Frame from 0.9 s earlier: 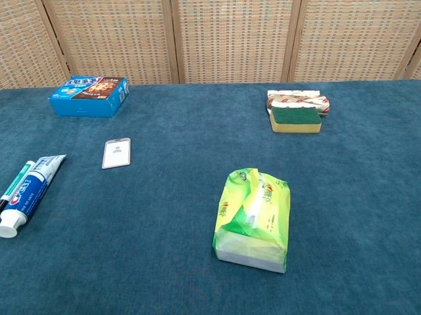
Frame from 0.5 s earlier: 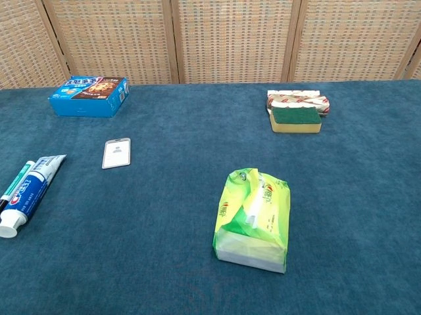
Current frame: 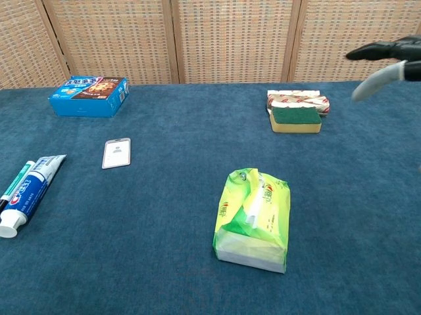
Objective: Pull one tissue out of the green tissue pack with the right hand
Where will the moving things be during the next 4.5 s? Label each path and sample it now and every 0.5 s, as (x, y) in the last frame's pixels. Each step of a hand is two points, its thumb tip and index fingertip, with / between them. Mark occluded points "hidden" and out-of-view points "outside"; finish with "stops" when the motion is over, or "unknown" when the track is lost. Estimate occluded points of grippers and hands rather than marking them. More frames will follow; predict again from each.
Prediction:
white tissue: (255, 206) (255, 206) (255, 206) (256, 206) (259, 190) (271, 119) (306, 69) (306, 115) (304, 137) (304, 137)
right robot hand: (420, 169)/(355, 98) (302, 209)/(255, 175) (283, 205)/(244, 181) (270, 201)/(252, 191) (265, 173)/(262, 168) (272, 74)/(268, 72) (316, 25)/(316, 21) (313, 102)/(312, 98) (339, 115)/(297, 64) (406, 14)/(372, 0)

